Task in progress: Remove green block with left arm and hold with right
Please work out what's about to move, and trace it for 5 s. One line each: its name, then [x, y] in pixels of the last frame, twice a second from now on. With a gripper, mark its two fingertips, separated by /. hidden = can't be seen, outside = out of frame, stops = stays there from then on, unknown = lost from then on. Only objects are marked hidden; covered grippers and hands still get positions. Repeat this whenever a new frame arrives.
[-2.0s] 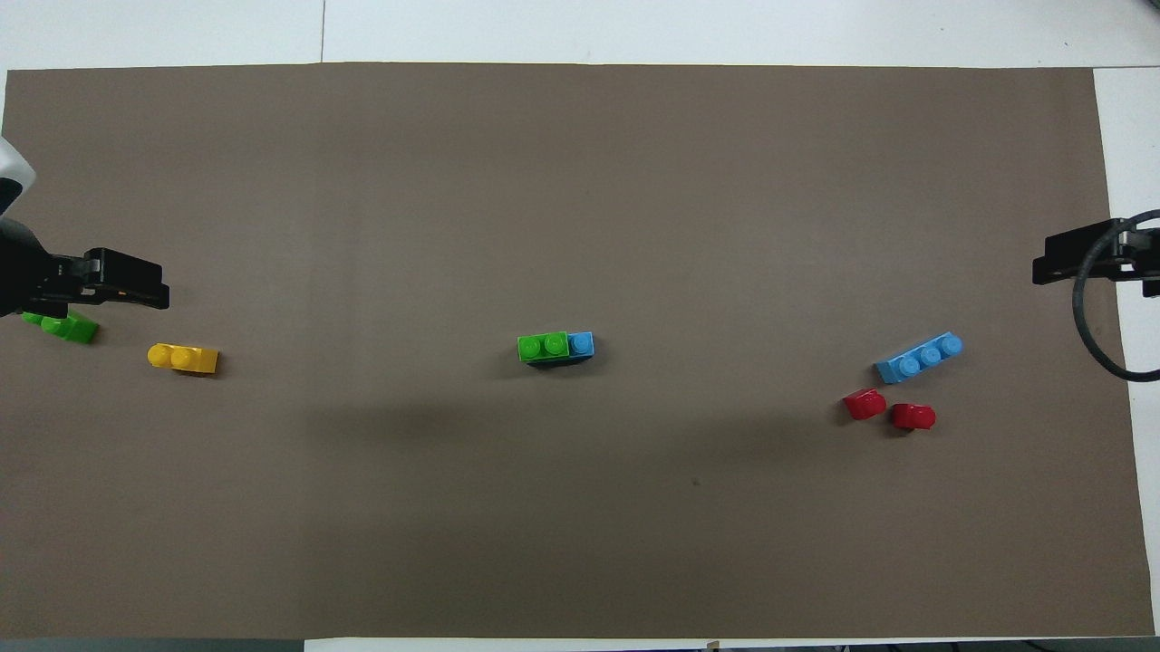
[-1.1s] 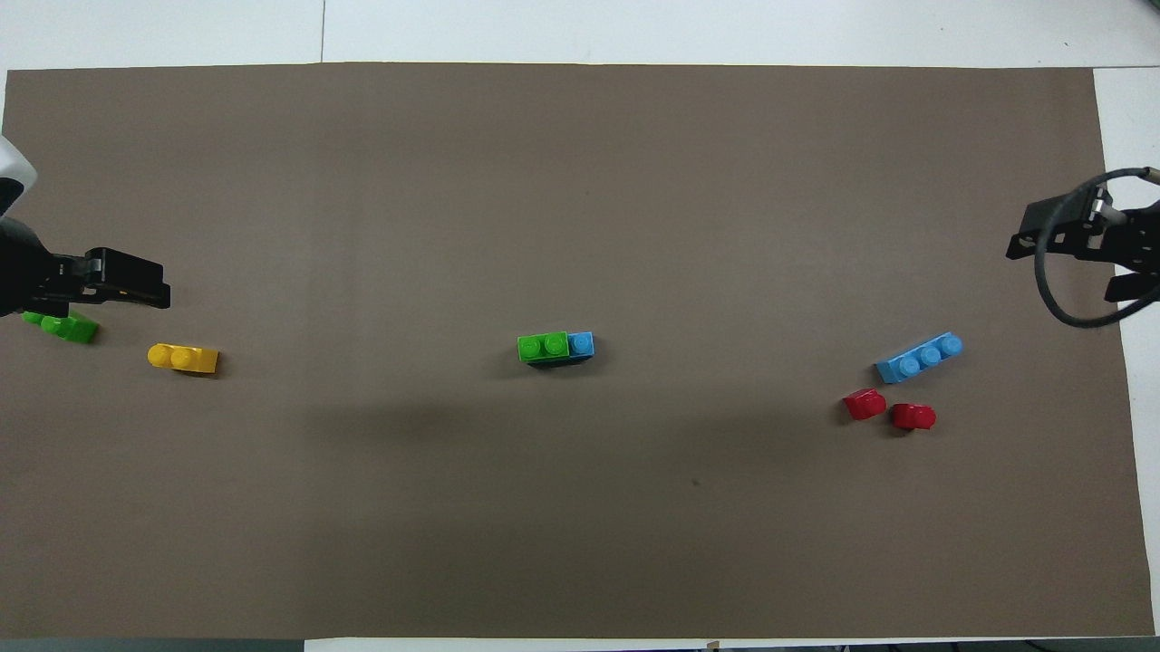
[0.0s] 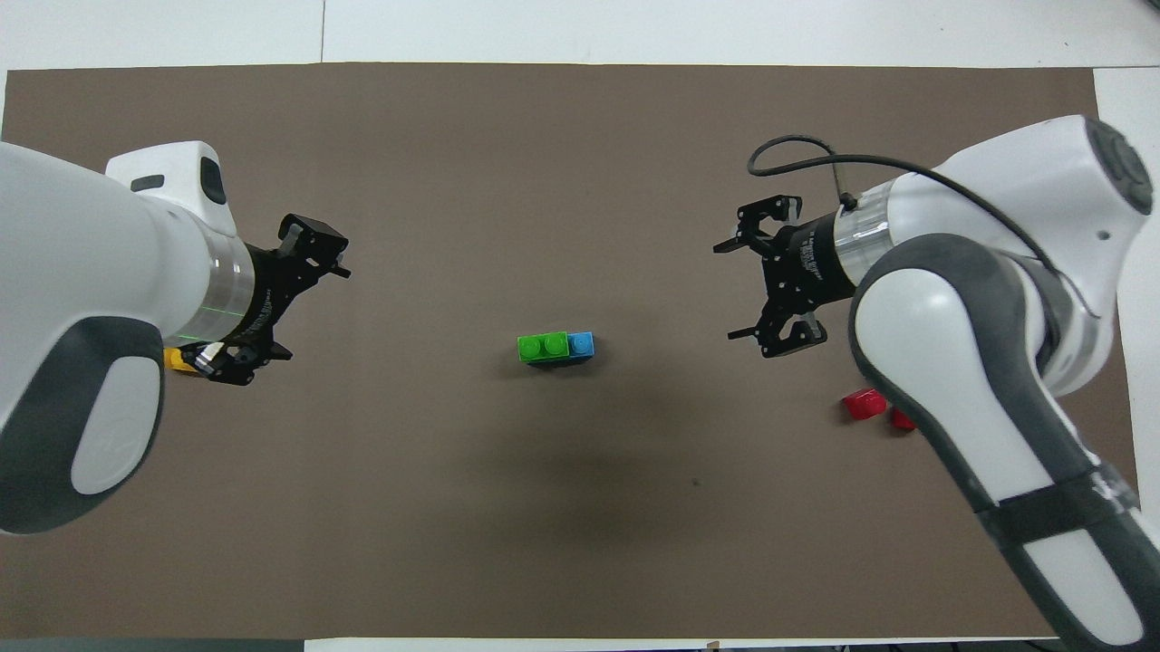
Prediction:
green block: [544, 346] [544, 346] [544, 346] [544, 346] [544, 346] [547, 342] hidden hidden hidden [538, 335] [400, 290]
long blue block: [556, 348] [556, 348] [556, 348] [556, 348] [557, 347] [560, 342] [561, 341] [562, 340] [562, 340] [562, 335] [679, 287]
robot's left gripper: [334, 269]/[280, 344] [429, 291]/[413, 374] [492, 302]/[498, 378] [505, 300]/[522, 370] [511, 303]/[527, 370] [517, 305]/[534, 370] [525, 305]/[541, 370] [530, 314]/[542, 363] [533, 325]/[538, 349] [500, 312]/[505, 339] [380, 274]/[380, 302]
robot's right gripper: [735, 332]/[720, 254] [652, 354]/[643, 283] [614, 361]/[607, 296] [590, 371]/[585, 308] [581, 361]/[578, 321] [583, 348]/[581, 325] [583, 348]/[582, 325] [583, 348]/[582, 325] [583, 347]/[582, 324] [582, 343]/[581, 320] [688, 299]/[684, 274]

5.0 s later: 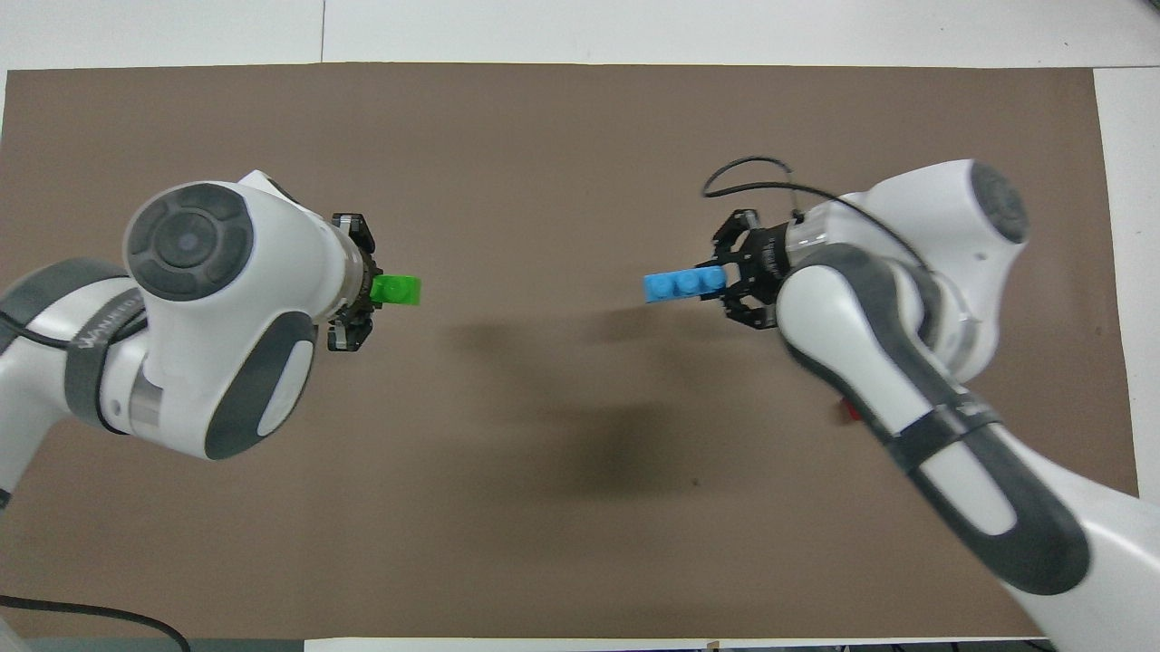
green block: [393, 288] [279, 277] [218, 272] [218, 262] stops
long blue block: [685, 284] [837, 279] [861, 286] [845, 287] stops
robot's left gripper: [374, 273]/[374, 301] [244, 257]/[237, 284] [210, 253]/[201, 277] [213, 241]/[204, 262] [216, 238]/[206, 261] [209, 202]/[183, 261] [181, 188]/[133, 245] [165, 224]/[85, 257] [130, 282]/[33, 299] [129, 303]/[29, 313] [136, 302]/[38, 312]
robot's right gripper: [702, 297]/[698, 271] [903, 295]/[899, 270] [867, 294]/[863, 270] [860, 299]/[856, 274] [867, 315]/[858, 255] [916, 309]/[884, 242] [1008, 315]/[943, 261] [1086, 294]/[990, 289] [1118, 297]/[1017, 295] [1117, 300]/[1016, 298] [1106, 303]/[1007, 293]

